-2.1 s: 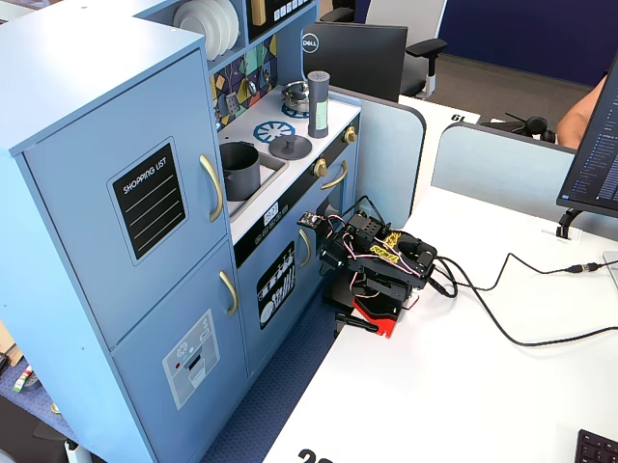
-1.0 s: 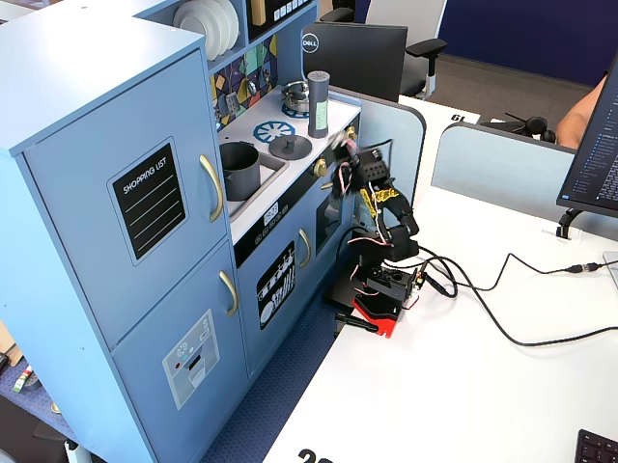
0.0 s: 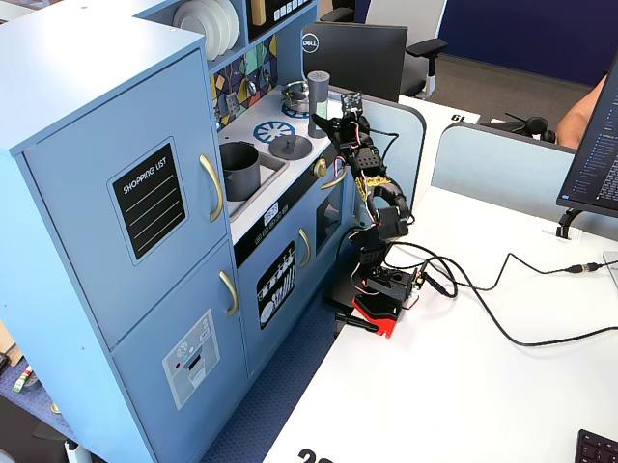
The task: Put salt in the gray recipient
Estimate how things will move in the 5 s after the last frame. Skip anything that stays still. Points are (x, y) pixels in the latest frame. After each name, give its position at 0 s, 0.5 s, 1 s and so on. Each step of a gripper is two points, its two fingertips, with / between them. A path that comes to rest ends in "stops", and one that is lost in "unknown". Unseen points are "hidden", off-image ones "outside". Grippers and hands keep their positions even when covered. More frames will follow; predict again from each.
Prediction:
gray salt shaker: (318, 104) (318, 104) (318, 104) (314, 103) (296, 100) (277, 96) (241, 124) (233, 123) (229, 126) stops
black robot gripper: (312, 116)/(336, 118) (302, 112)/(327, 113) (295, 103)/(322, 103) (289, 95)/(316, 97) (277, 87)/(300, 96) (266, 79)/(283, 95) (230, 106)/(232, 130) (229, 106)/(220, 129) (227, 110)/(216, 131) (226, 106)/(214, 127) (224, 112)/(213, 132)

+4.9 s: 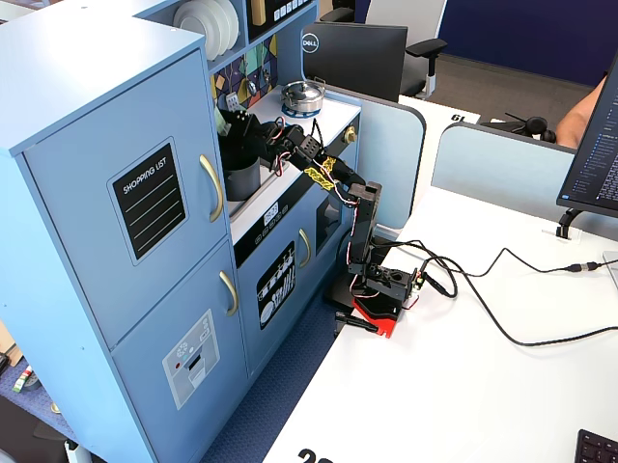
gray salt shaker: (225, 127) (229, 131) (229, 120) (258, 105) (303, 86) (321, 84) (321, 93) (321, 97) (322, 102) stops
black robot gripper: (224, 111)/(212, 131) (226, 116)/(216, 137) (226, 103)/(218, 123) (244, 88)/(254, 107) (288, 78)/(305, 84) (305, 78)/(325, 79) (304, 87)/(325, 88) (303, 93)/(326, 94) (303, 100)/(327, 100) (310, 111)/(335, 111) (313, 160)/(336, 167)

